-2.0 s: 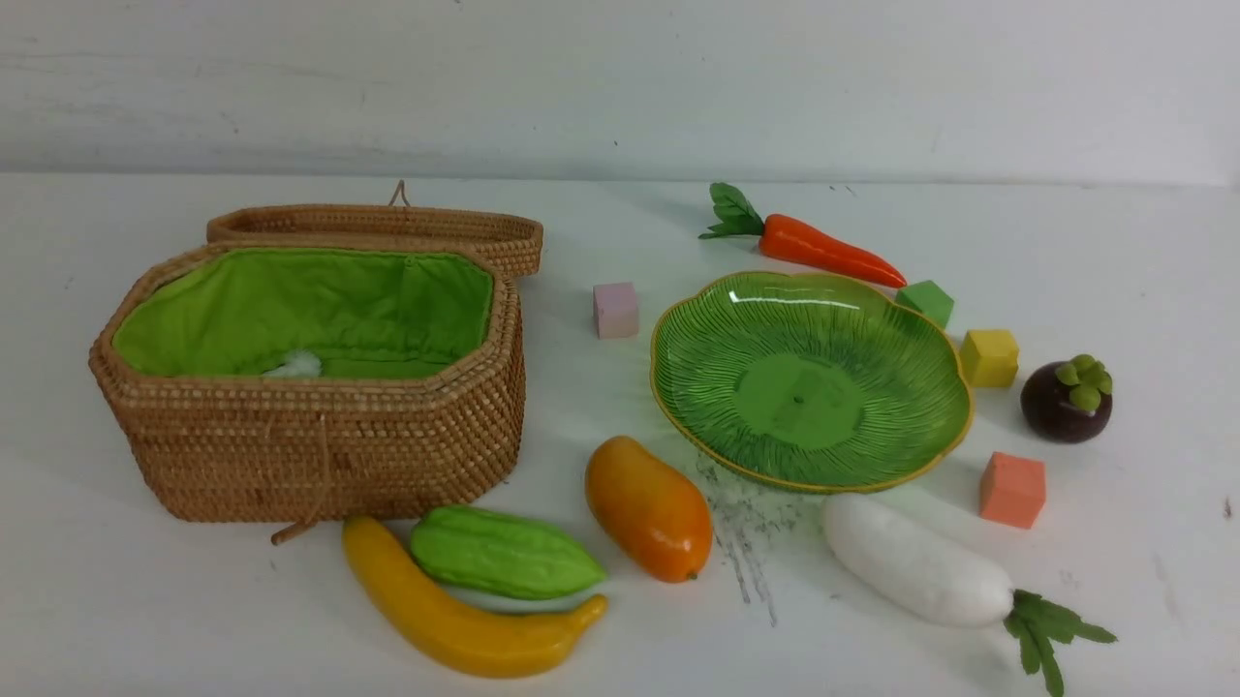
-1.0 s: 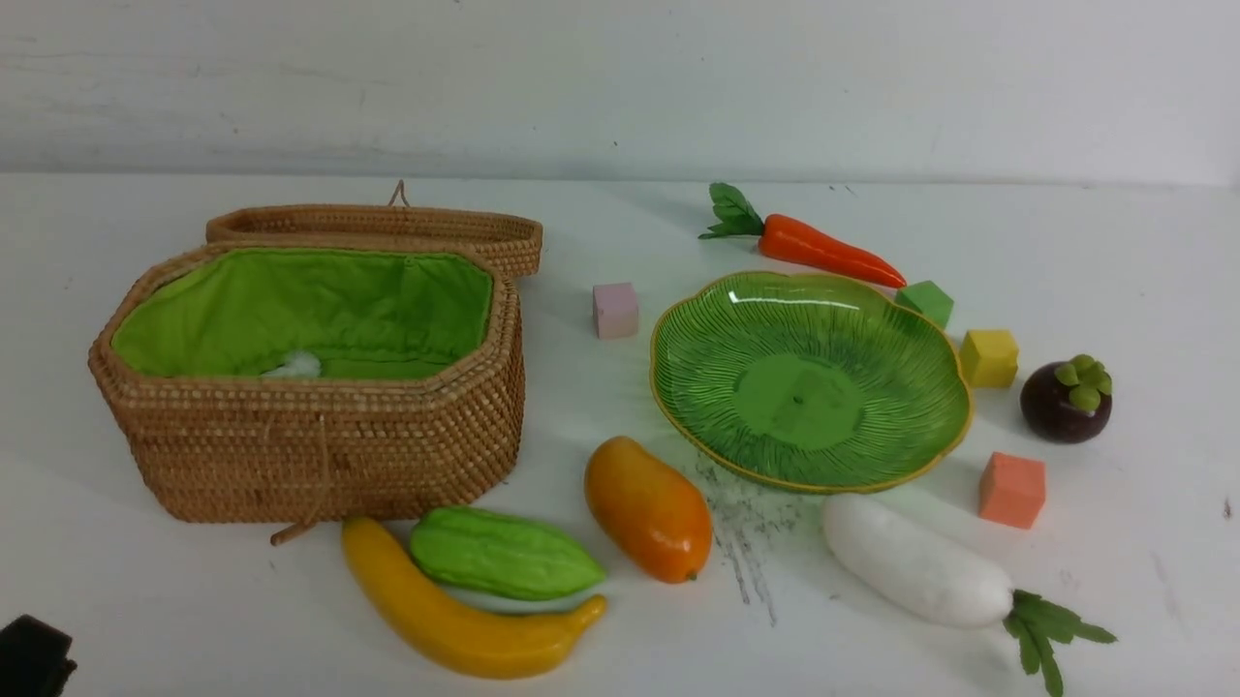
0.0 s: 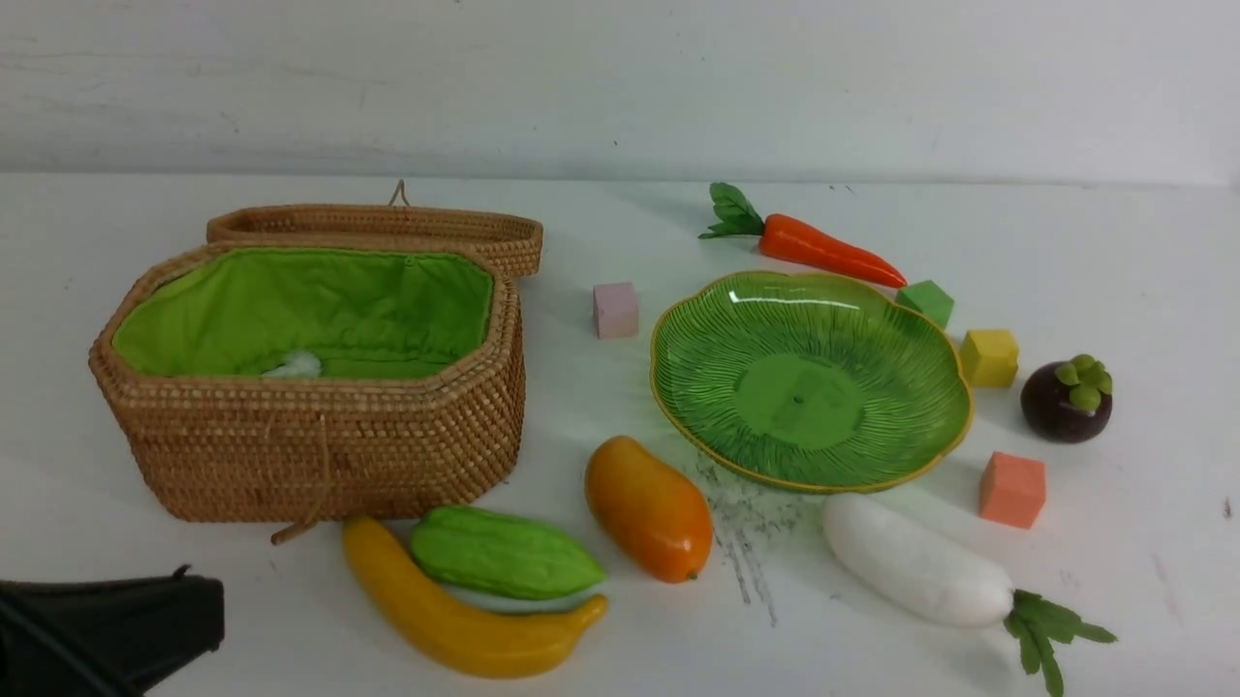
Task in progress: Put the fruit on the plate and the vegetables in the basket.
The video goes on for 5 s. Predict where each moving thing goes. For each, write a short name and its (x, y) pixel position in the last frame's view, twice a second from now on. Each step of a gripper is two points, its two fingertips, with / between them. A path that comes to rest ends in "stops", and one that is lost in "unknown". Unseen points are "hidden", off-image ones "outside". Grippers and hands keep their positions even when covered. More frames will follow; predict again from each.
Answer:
yellow banana: (457, 616) (457, 616) (457, 616) (457, 617) (442, 633) (422, 651) (745, 441) (805, 399) stops
robot's left gripper: (205, 610)/(205, 610) (230, 613)/(230, 613) outside (484, 618)/outside (497, 621)/outside (478, 656)/outside (825, 377)/(824, 443) (865, 384)/(864, 434) (832, 362)/(843, 446) (788, 363)/(798, 374) (530, 630)/(531, 630)

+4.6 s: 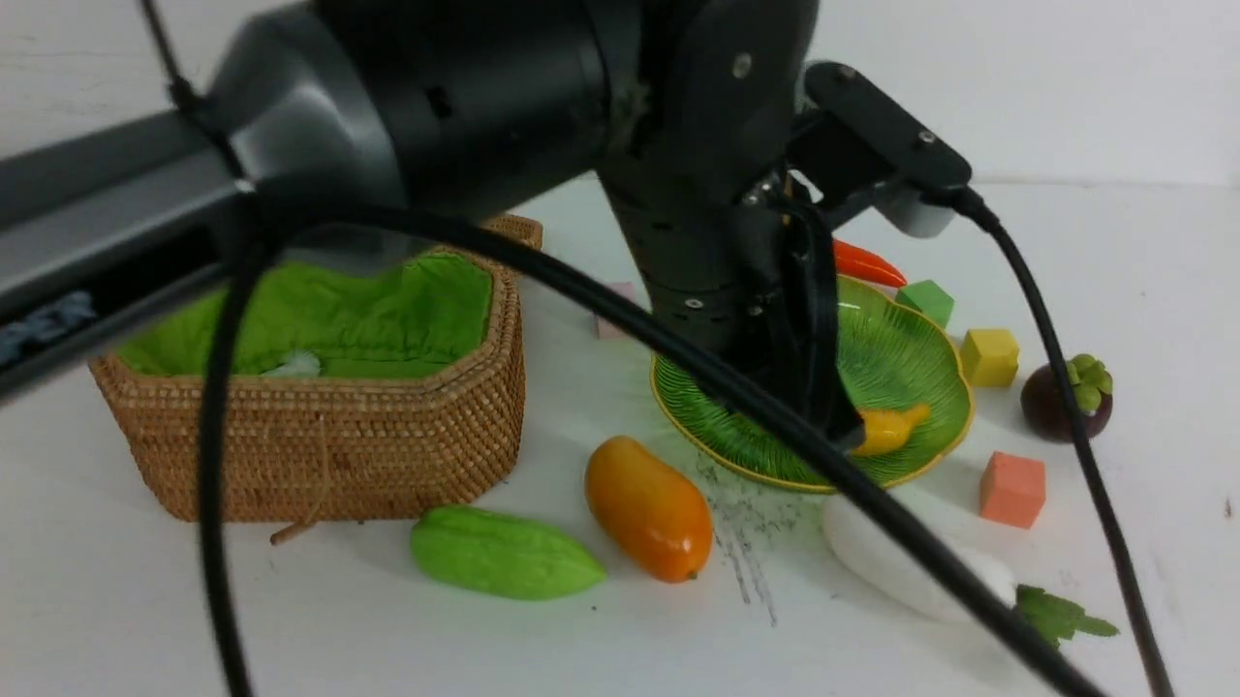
green bitter gourd: (504, 554) (504, 554) (504, 554) (504, 554) (487, 612) (369, 403) (269, 301) (260, 343) (325, 372) hidden hidden
robot's left gripper: (753, 393)/(753, 393) (515, 654)/(516, 663) (500, 525)/(515, 629) (532, 530)/(523, 620) (511, 561)/(501, 633) (462, 420)/(466, 511) (278, 198)/(293, 278) (265, 208)/(303, 298) (243, 169)/(315, 252) (636, 450)/(676, 483) (661, 534)/(671, 554)

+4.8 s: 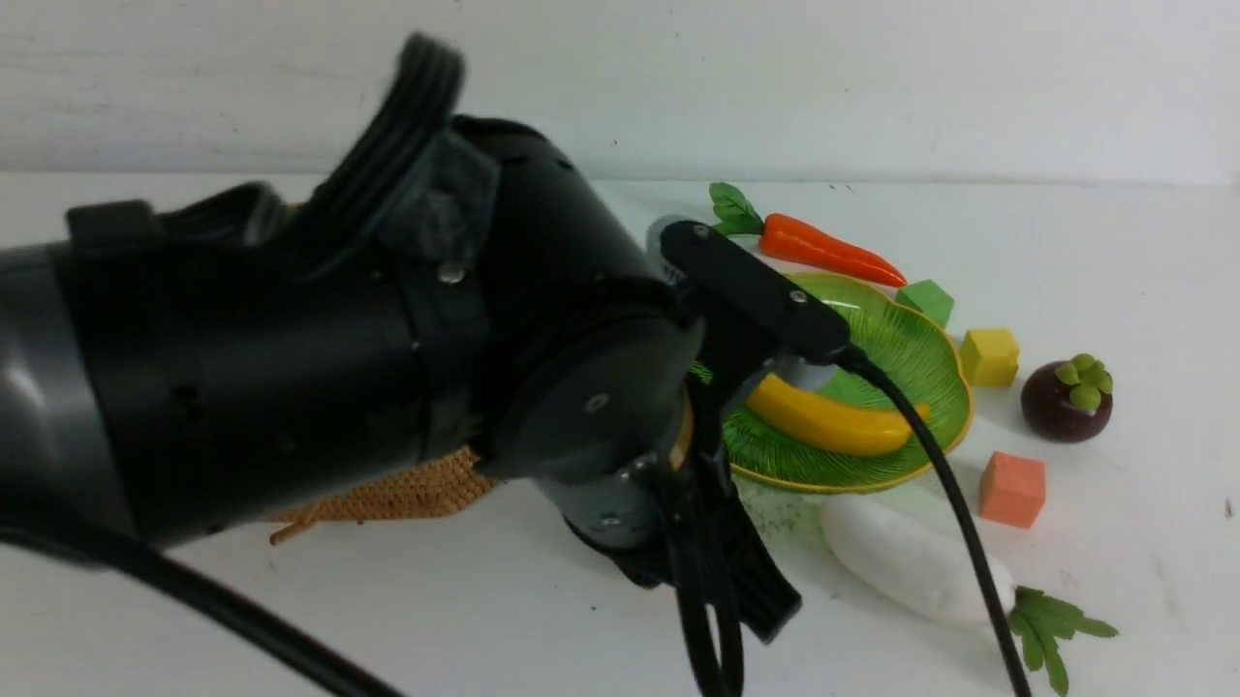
yellow banana: (806, 405) (806, 405) (806, 405) (806, 405) (806, 405) (806, 405) (806, 405) (806, 405) (810, 402) (829, 386) (849, 371)
orange mango: hidden (649, 509) (651, 506) (653, 502) (648, 517) (656, 532) (657, 576) (695, 483) (735, 382) (749, 394) (763, 406)
robot's left gripper: (655, 520)/(672, 535) (651, 467)/(658, 484) (693, 432)/(680, 529) (685, 464)/(661, 544) (680, 497)/(659, 575) (690, 509)/(675, 587) (689, 547)/(674, 646) (685, 547)/(680, 636) (784, 298)/(805, 396) (822, 275)/(855, 372) (828, 281)/(852, 354)

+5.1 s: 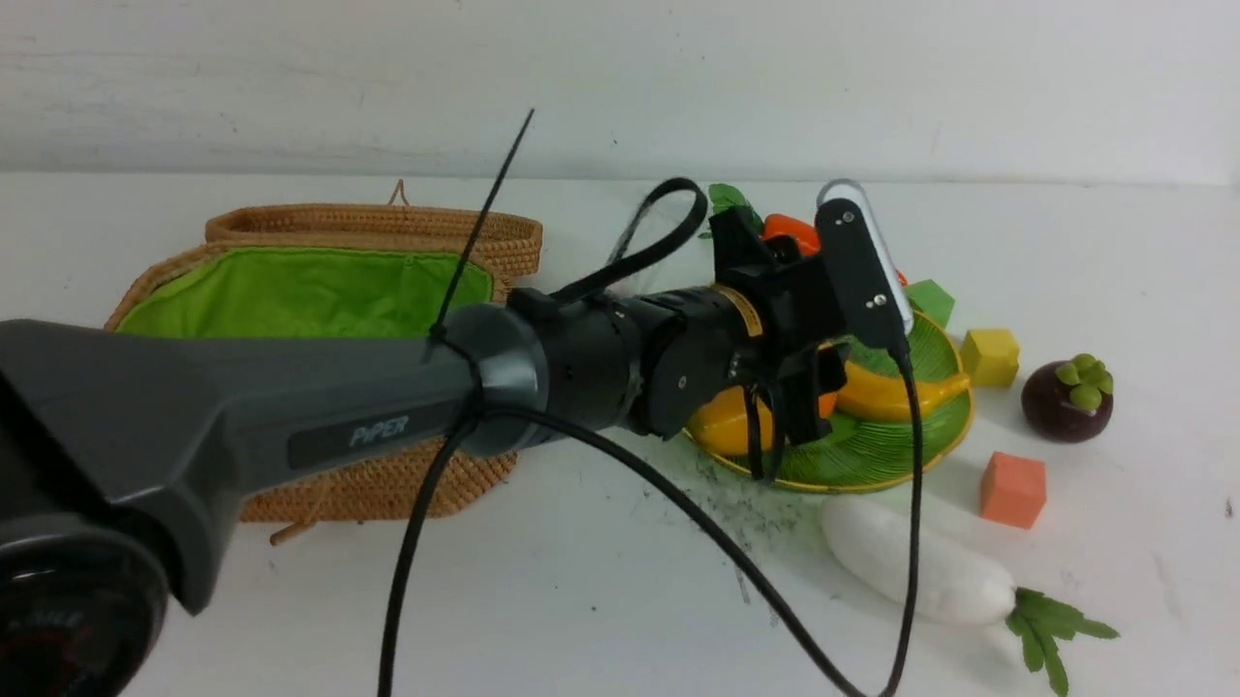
white radish with leaves: (942, 573) (942, 573) (942, 573) (942, 573) (940, 571) (933, 565) (916, 555) (782, 461) (431, 289) hidden hidden
robot's left gripper: (828, 278)/(855, 347) (841, 410)/(873, 451) (677, 369)/(677, 369) (348, 618)/(348, 618) outside outside outside outside outside outside outside
robot's right gripper: outside outside outside (1200, 568)/(1221, 553) (985, 578)/(1023, 542) (917, 604)/(975, 550) (932, 640)/(977, 586) (704, 444)/(766, 379) (260, 198)/(335, 135) (312, 252)/(378, 171) (841, 138)/(841, 137)

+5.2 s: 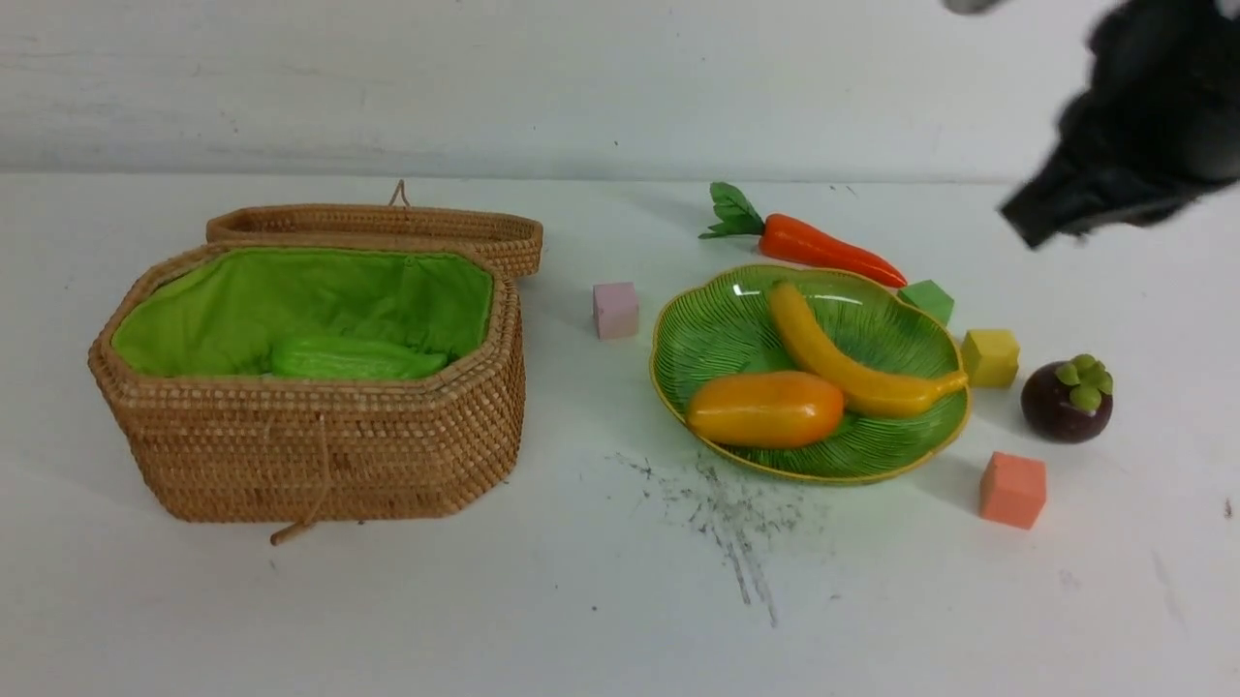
purple mangosteen: (1068, 399) (1068, 399) (1068, 399) (1068, 399) (999, 378) (885, 344) (771, 310) (753, 315) (734, 320) stops
robot's right gripper: (1086, 217)/(1086, 217) (1214, 390)/outside (1053, 356)/(1147, 366) (1011, 403)/(1095, 411) (1016, 410)/(1091, 417) (901, 260)/(979, 259) (727, 316)/(802, 303) (751, 289)/(811, 278) (906, 149)/(909, 149) (824, 201)/(883, 192) (809, 226)/(866, 211)

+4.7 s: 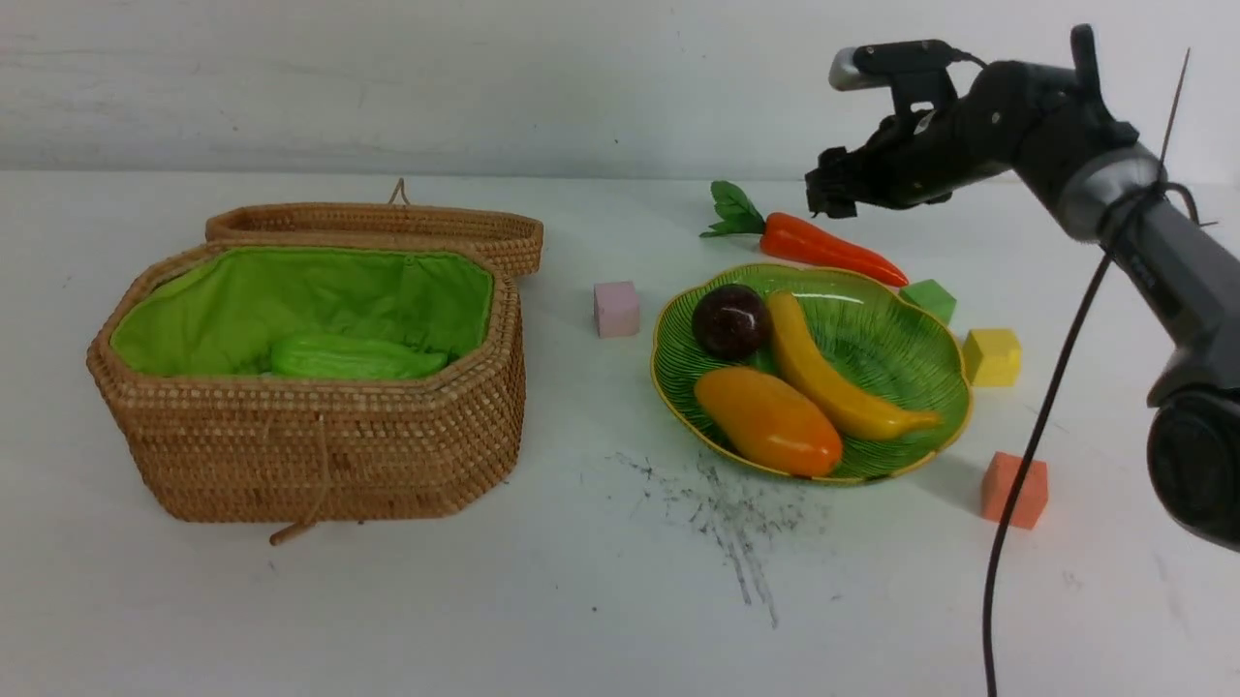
orange carrot with leaves: (806, 238) (806, 238) (807, 238) (811, 237) (820, 225) (831, 213) (833, 206) (839, 192) (849, 183) (852, 190) (830, 185)
robot's right gripper: (814, 201)/(875, 190) (807, 236)/(863, 220) (820, 248)/(871, 236) (834, 237)/(884, 231) (830, 254)/(879, 249) (841, 252)/(869, 249) (843, 251)/(870, 249) (848, 230)/(875, 230) (864, 213)/(893, 212) (865, 221)/(893, 220) (857, 222)/(887, 221)

